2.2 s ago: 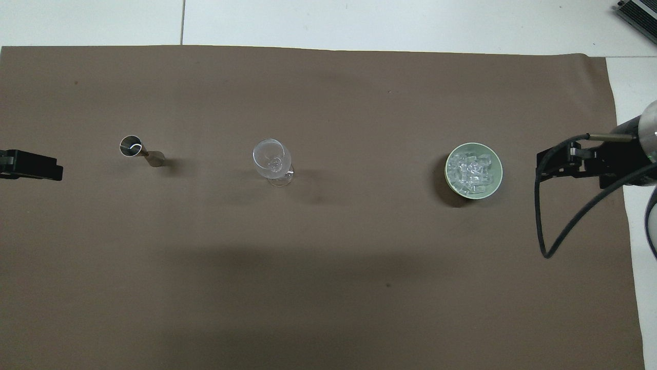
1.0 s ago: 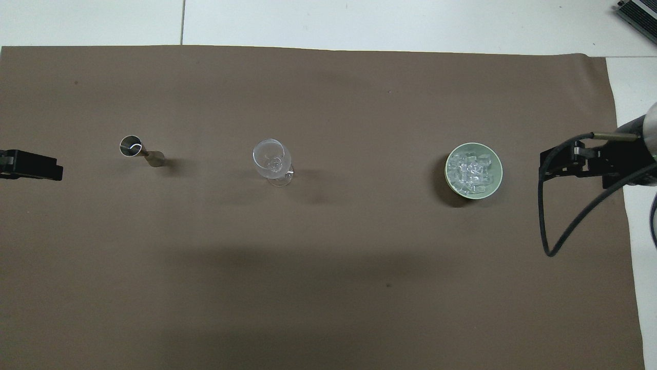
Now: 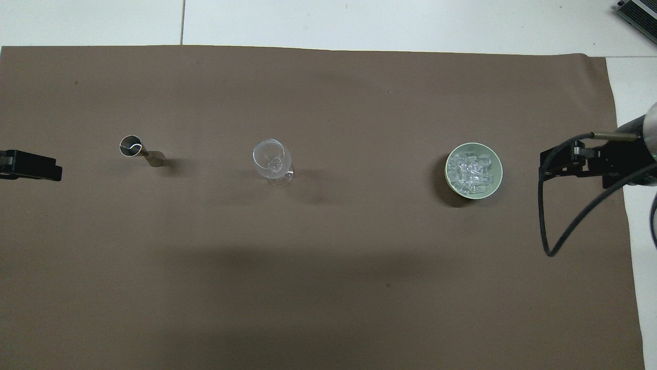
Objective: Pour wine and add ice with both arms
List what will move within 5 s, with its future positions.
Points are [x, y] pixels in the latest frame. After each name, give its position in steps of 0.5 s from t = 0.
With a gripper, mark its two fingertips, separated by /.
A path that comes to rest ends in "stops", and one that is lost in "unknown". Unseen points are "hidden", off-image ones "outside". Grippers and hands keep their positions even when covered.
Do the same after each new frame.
robot's left gripper: [56, 173]/outside [49, 174]/outside [35, 178]/outside [14, 178]/outside [9, 176]/outside [19, 169]/outside [22, 168]/outside [24, 167]/outside [23, 166]/outside [36, 166]/outside [57, 170]/outside

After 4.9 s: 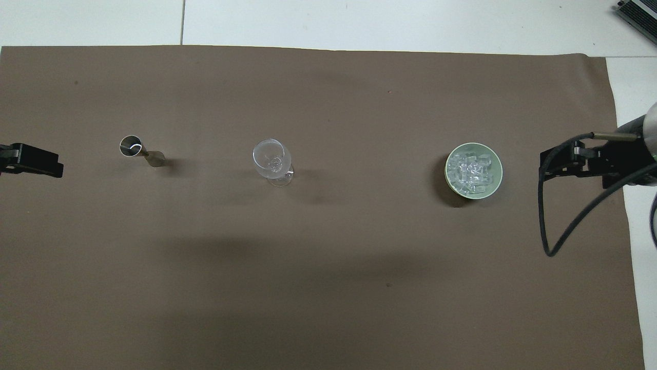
robot's left gripper: [58, 170]/[0, 170] [56, 173]/[2, 165] [35, 155]/outside [46, 159]/[32, 127] [88, 174]/[86, 141] [118, 177]/[118, 143] [134, 177]/[133, 143] [143, 169]/[142, 141] [148, 168]/[147, 143] [151, 164]/[150, 147] [152, 160]/[151, 152]

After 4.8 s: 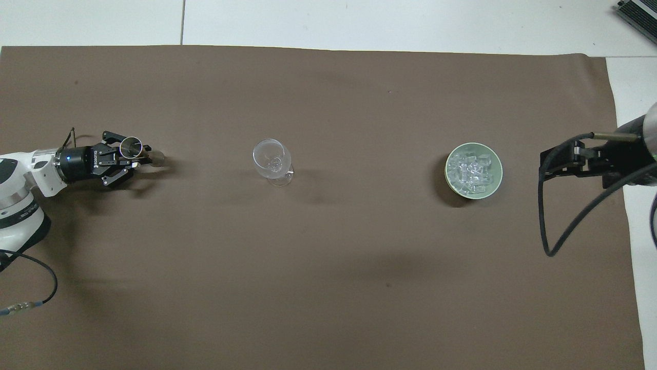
metal jigger: [142, 152] [143, 152] [147, 139] [170, 133] [187, 125] [210, 127] [211, 134] [217, 136] [224, 139] [238, 142] [241, 146]
robot's left gripper: [151, 162]/[151, 150] [154, 160]/[154, 152] [152, 145]/[152, 136] [181, 143]/[182, 133] [198, 135]/[199, 125] [219, 138]/[220, 128] [214, 143]/[215, 133] [220, 148]/[221, 138] [223, 151]/[223, 141] [235, 153]/[235, 143] [234, 157]/[235, 147]

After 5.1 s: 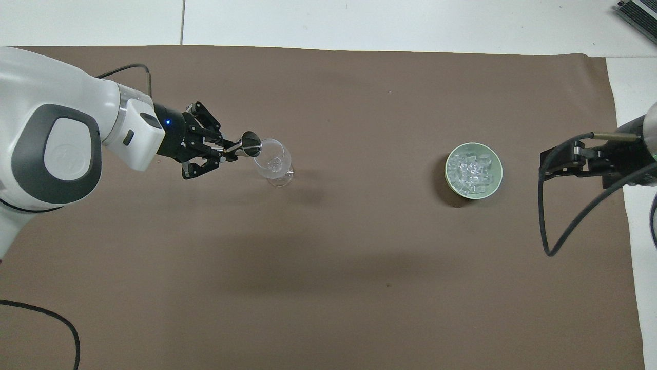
metal jigger: [241, 147] [240, 148] [249, 150] [247, 149] [244, 146] [240, 143] [237, 148] hidden hidden hidden [188, 123]
robot's left gripper: [235, 158]/[235, 148] [233, 159]/[233, 150] [240, 161]/[240, 151] [238, 159]/[237, 150] [239, 156]/[238, 146] [227, 152]/[226, 141] [224, 155]/[223, 144] [219, 159]/[218, 148] [213, 155]/[211, 145] [208, 150]/[205, 140] [174, 133]/[173, 123]
robot's right gripper: [608, 185]/[547, 177] [608, 185]/[547, 177] [608, 185]/[547, 177] [608, 185]/[547, 177] [609, 185]/[548, 177] [610, 184]/[549, 176] [601, 182]/[542, 174] [589, 175]/[533, 166] [564, 169]/[513, 161] [541, 163]/[494, 157] [519, 164]/[478, 159]

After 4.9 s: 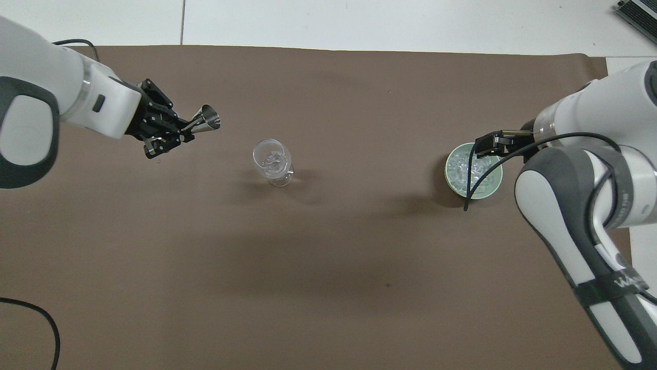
metal jigger: [200, 122] [129, 126] [88, 137] [76, 146] [82, 148] [89, 150] [97, 157] [104, 164] stops
clear ice cube: [475, 168] [475, 168] [475, 168] hidden hidden hidden [494, 161] [490, 159] [450, 154] [333, 144] [286, 144]
robot's left gripper: [184, 135]/[182, 125] [135, 140]/[136, 131] [101, 148]/[101, 140] [90, 155]/[89, 147] [96, 157]/[95, 148] [103, 158]/[103, 150] [115, 169]/[115, 161] [116, 171]/[116, 163] [117, 174]/[116, 165] [105, 183]/[103, 156] [63, 192]/[62, 157]
robot's right gripper: [523, 163]/[480, 158] [502, 169]/[468, 167] [495, 167]/[465, 167] [492, 171]/[465, 171] [484, 172]/[470, 172] [493, 164]/[479, 164] [519, 160]/[502, 158] [500, 159]/[483, 157] [423, 152]/[406, 147] [347, 143]/[330, 136] [300, 140]/[283, 134]

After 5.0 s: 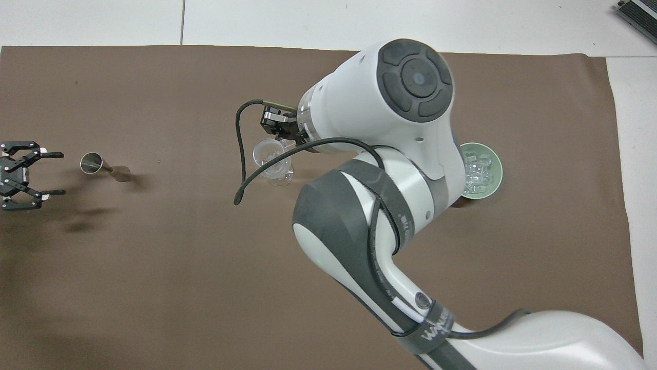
clear ice cube: [286, 144] [276, 151] [270, 157] [269, 158] hidden hidden [273, 162] stops
robot's left gripper: [64, 192]/[63, 158] [50, 183]/[55, 146] [6, 179]/[7, 138] [13, 158]/outside [16, 154]/outside [43, 163]/outside [58, 167]/outside [55, 164]/outside [49, 156]/outside [52, 156]/outside [57, 156]/outside
robot's right gripper: [302, 139]/[285, 133] [284, 142]/[268, 138] [282, 147]/[266, 143] [281, 148]/[266, 145] [282, 149]/[264, 145] [283, 149]/[263, 145] [291, 137]/[270, 132] [374, 125]/[326, 110] [486, 162]/[430, 151] [570, 176]/[509, 169] [588, 176]/[529, 171]

